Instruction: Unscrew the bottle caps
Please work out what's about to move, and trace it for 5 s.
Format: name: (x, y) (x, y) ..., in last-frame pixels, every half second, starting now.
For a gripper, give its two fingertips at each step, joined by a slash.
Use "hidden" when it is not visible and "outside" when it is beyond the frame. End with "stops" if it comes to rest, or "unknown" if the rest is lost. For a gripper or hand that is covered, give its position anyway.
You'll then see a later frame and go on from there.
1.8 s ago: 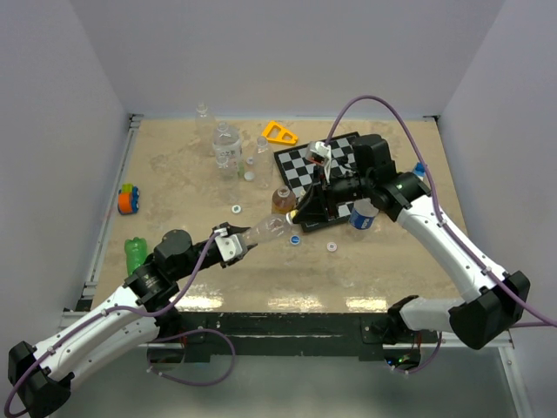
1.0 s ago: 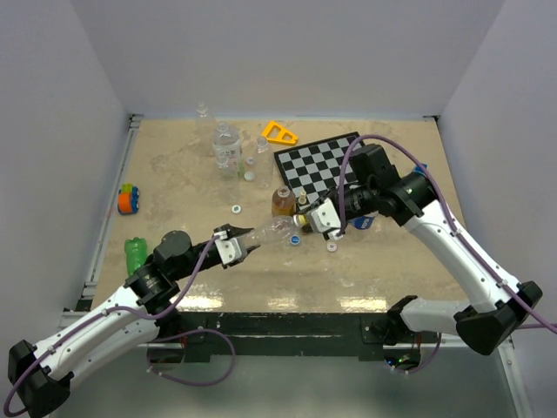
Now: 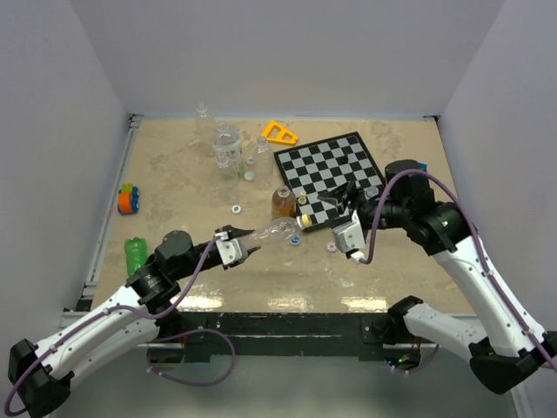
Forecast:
clear plastic bottle: (272, 233) (272, 233) (272, 233) (272, 233) (273, 234) (276, 241) (279, 248) (281, 252) (280, 249) (274, 240) (264, 225)
yellow bottle cap: (305, 221) (305, 221) (305, 221) (305, 221) (305, 224) (310, 230) (318, 230) (324, 228) (329, 229) (332, 233) hidden
robot's left gripper: (255, 232)/(260, 245) (255, 232)/(259, 246) (255, 232)/(259, 246) (255, 233)/(260, 246) (255, 233)/(260, 247) (260, 238)/(263, 252) (264, 242)/(267, 257) (265, 248)/(267, 262) (264, 247)/(266, 261) (255, 235)/(259, 249) (245, 224)/(252, 237)
robot's right gripper: (325, 221)/(319, 197) (325, 234)/(325, 198) (311, 235)/(310, 210) (307, 236)/(304, 217) (305, 229)/(304, 220) (313, 234)/(309, 223) (320, 234)/(315, 226) (324, 232)/(318, 224) (332, 227)/(327, 220) (335, 237)/(333, 227) (337, 251)/(336, 242)

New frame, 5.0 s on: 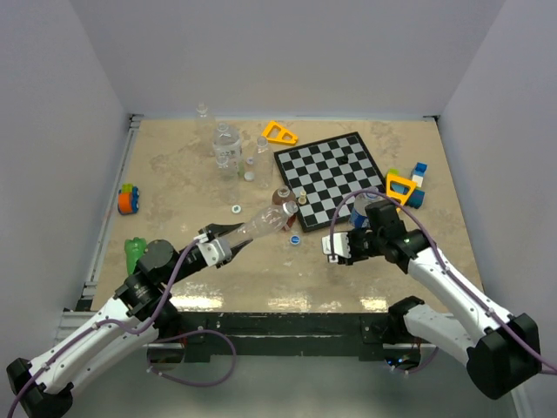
clear plastic bottle: (263, 224) (263, 223) (264, 223) (264, 223) (264, 223) (266, 225) (278, 221) (287, 218) (294, 216) (301, 214) (316, 203)
robot's left gripper: (245, 224)/(252, 237) (245, 224)/(252, 237) (245, 224)/(252, 237) (246, 225)/(252, 238) (246, 225)/(253, 238) (246, 225)/(253, 238) (260, 225)/(266, 238) (270, 222)/(275, 235) (279, 218)/(283, 231) (290, 216)/(294, 229) (272, 200)/(285, 236)
robot's right gripper: (336, 252)/(335, 243) (329, 256)/(327, 247) (327, 256)/(326, 248) (327, 261)/(325, 246) (326, 254)/(323, 236) (326, 239)/(323, 217) (325, 229)/(321, 201) (320, 235)/(314, 195) (313, 233)/(303, 197) (310, 220)/(305, 201) (323, 212)/(320, 196)

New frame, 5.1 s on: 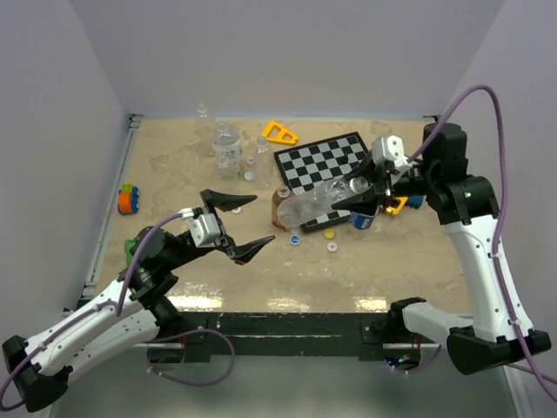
clear plastic bottle: (320, 199) (357, 152) (396, 137) (409, 171) (401, 193) (397, 201) stops
robot's left gripper: (257, 196)/(274, 233) (230, 205)/(253, 234) (219, 207)/(245, 234) (220, 207)/(245, 235) (221, 208)/(245, 236) (221, 208)/(245, 236) (221, 208)/(246, 236) (221, 208)/(246, 236) (221, 208)/(246, 236) (221, 208)/(246, 236) (217, 200)/(245, 221)
robot's right gripper: (333, 202)/(332, 186) (362, 151)/(370, 136) (409, 130)/(422, 121) (411, 180)/(421, 171) (400, 208)/(409, 199) (398, 208)/(406, 200) (395, 209)/(403, 201) (390, 213)/(405, 197) (393, 205)/(411, 186) (404, 178)/(427, 157) (404, 147)/(436, 120)

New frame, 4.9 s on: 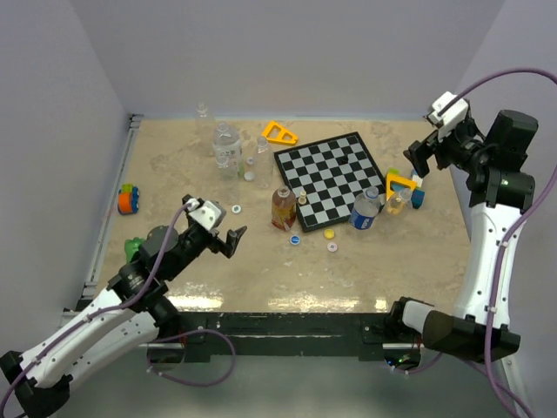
green plastic bottle: (138, 263) (138, 263) (138, 263) (138, 263) (144, 265) (158, 267) (160, 267) (160, 267) (160, 267) (159, 267) (157, 263)
robot's left gripper: (218, 203)/(245, 225) (179, 177)/(211, 183) (143, 206)/(174, 194) (119, 244)/(141, 220) (129, 263)/(147, 239) (149, 259)/(165, 237) (154, 249)/(174, 228) (153, 244)/(173, 219) (166, 275)/(172, 243) (166, 278)/(171, 248) (166, 276)/(170, 250)
robot's right gripper: (406, 151)/(436, 125) (381, 160)/(403, 131) (376, 169)/(395, 138) (376, 172)/(394, 143) (378, 169)/(396, 140) (378, 171)/(397, 141) (373, 178)/(390, 147) (363, 185)/(376, 153) (361, 189)/(373, 157) (360, 191)/(372, 159) (360, 195)/(371, 163)

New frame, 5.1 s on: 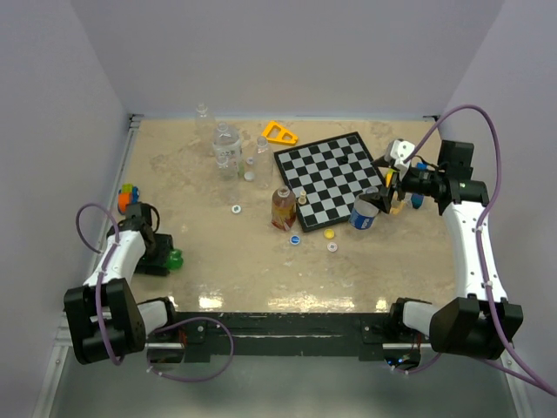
green plastic bottle: (157, 261) (153, 248) (152, 233) (162, 202) (185, 175) (215, 168) (237, 176) (265, 189) (278, 195) (291, 201) (292, 202)
robot's left gripper: (167, 271)/(170, 252) (163, 258)/(168, 243) (159, 239)/(167, 224) (169, 213)/(180, 202) (185, 184)/(198, 180) (223, 174)/(234, 182) (244, 184)/(252, 197) (269, 195)/(276, 211) (284, 204)/(290, 221) (288, 208)/(294, 224) (289, 207)/(295, 224)
robot's right gripper: (360, 196)/(371, 164) (361, 195)/(372, 163) (361, 192)/(373, 161) (361, 191)/(373, 160) (360, 189)/(372, 159) (355, 185)/(367, 154) (357, 187)/(367, 155) (355, 190)/(364, 157) (321, 198)/(320, 161) (309, 195)/(307, 169) (302, 191)/(302, 177)

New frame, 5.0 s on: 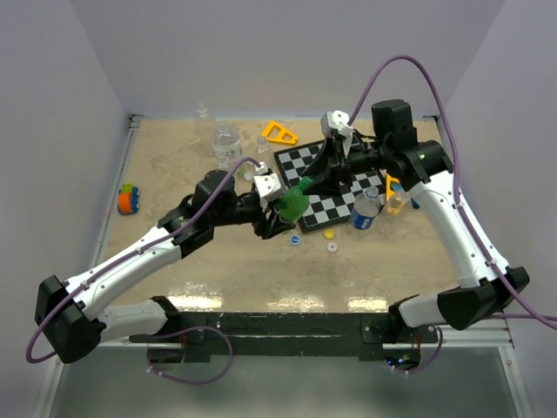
green plastic bottle: (292, 202) (292, 203) (289, 201) (287, 205) (286, 209) (276, 225) (269, 232) (269, 230) (270, 231) (270, 232) (272, 239)
robot's left gripper: (289, 207)/(295, 224) (287, 206)/(293, 224) (283, 203)/(290, 221) (277, 207)/(283, 226) (275, 207)/(282, 226) (268, 223)/(271, 243) (258, 232)/(263, 250) (259, 227)/(265, 245) (261, 227)/(266, 245) (261, 228)/(267, 246) (266, 233)/(270, 252)
robot's right gripper: (303, 191)/(302, 176) (301, 190)/(300, 179) (302, 191)/(301, 179) (300, 199)/(299, 182) (298, 199)/(297, 189) (296, 225)/(292, 213) (309, 229)/(306, 195) (290, 235)/(289, 213) (287, 224)/(286, 215) (287, 225)/(287, 216) (296, 232)/(291, 221)

